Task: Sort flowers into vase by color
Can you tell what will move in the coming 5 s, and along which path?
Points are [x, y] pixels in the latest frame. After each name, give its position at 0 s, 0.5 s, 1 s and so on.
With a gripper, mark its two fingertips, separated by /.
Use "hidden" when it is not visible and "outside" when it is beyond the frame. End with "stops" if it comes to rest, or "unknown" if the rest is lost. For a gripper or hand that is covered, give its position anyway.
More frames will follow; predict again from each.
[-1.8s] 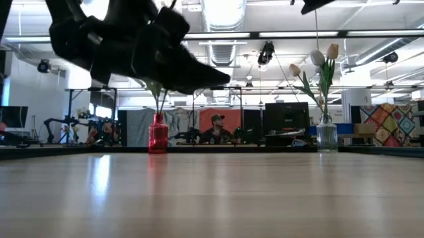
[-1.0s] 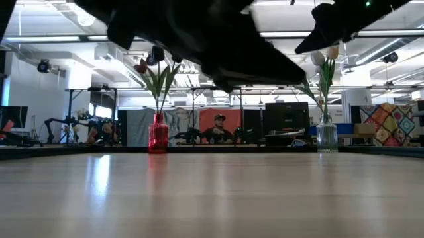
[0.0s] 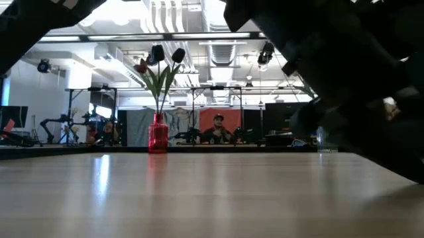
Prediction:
red tulip with green stem: hidden [422, 191] [422, 192] [403, 183] [384, 174] [370, 172] [369, 171] [372, 169] [297, 145] [226, 51] [197, 19]
robot's left gripper: outside outside outside [409, 201]/outside [348, 202]/[348, 202] [321, 218]/[321, 218] [320, 219]/[320, 219] [342, 212]/[342, 212] [246, 169]/[246, 169] [194, 83]/[194, 83] [177, 25]/[177, 25]
robot's right gripper: [301, 67]/[301, 67] [301, 66]/[301, 66] [301, 66]/[301, 66] [301, 66]/[301, 66] [301, 67]/[301, 67] [301, 67]/[301, 67] [301, 66]/[301, 66] [301, 66]/[301, 66] [301, 66]/[301, 66] [299, 66]/[299, 66] [287, 26]/[287, 26]

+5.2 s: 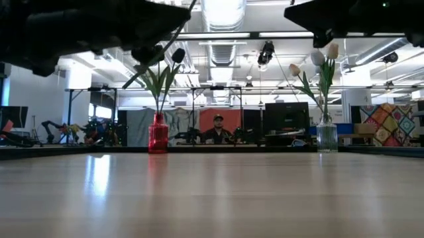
red tulip with green stem: [189, 13] [191, 11] [193, 11] [193, 11] [194, 11] [196, 11] [204, 18] [208, 24] [203, 26] [203, 26] [193, 20]
robot's left gripper: [189, 14]/[189, 14] outside outside outside outside outside [207, 23]/[209, 19] [201, 5]/outside [205, 3]/outside outside outside
robot's right gripper: [285, 13]/[285, 14] outside/[248, 1] outside outside outside outside outside [205, 27]/[205, 27] [202, 26]/[202, 26] [202, 27]/[202, 27] [202, 30]/[204, 36]

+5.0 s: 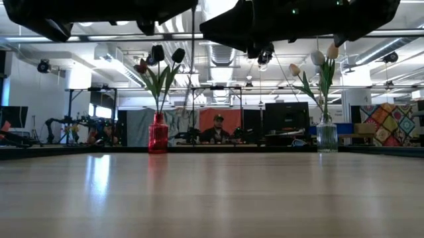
red tulip with green stem: [193, 20] [146, 10] [124, 10] [132, 23] [140, 37] [147, 45] [154, 52] [161, 58] [161, 63] [162, 67] [161, 75]
robot's left gripper: outside outside outside [131, 18]/[131, 18] [140, 33]/[140, 33] [157, 42]/[157, 42] [161, 48]/[161, 48] [162, 51]/[162, 51] [163, 48]/[163, 48] [162, 58]/[162, 58] [158, 67]/[158, 67]

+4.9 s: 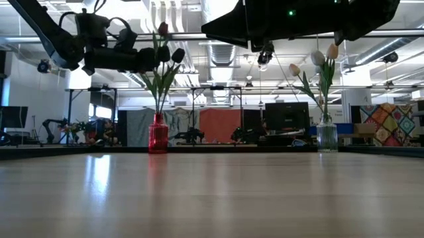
red tulip with green stem: [161, 73] [160, 83] [162, 89] [165, 92] stops
robot's left gripper: [160, 64]/[160, 64] [158, 75]/[158, 75] [159, 79]/[161, 80] [156, 80]/[161, 80] [150, 75]/[154, 75] [157, 77]/[157, 77] [150, 78]/[150, 78] [135, 65]/[135, 65] [124, 58]/[124, 58] [115, 71]/[115, 71] [115, 73]/[115, 73]
robot's right gripper: [204, 30]/[207, 34] [204, 29]/[207, 33] [204, 29]/[207, 33] [204, 30]/[207, 34] [204, 30]/[207, 34] [212, 50]/[212, 50] [267, 58]/[267, 58] [307, 61]/[307, 61] [309, 72]/[309, 72] [305, 74]/[305, 74] [310, 59]/[310, 59]

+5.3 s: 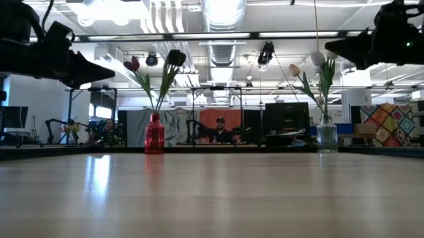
robot's left gripper: [114, 75]/[114, 75] [115, 83]/[115, 83] [116, 88]/[116, 88] [117, 92]/[117, 92] stops
robot's right gripper: [323, 57]/[323, 57] [319, 71]/[319, 71] [318, 87]/[318, 87] stops

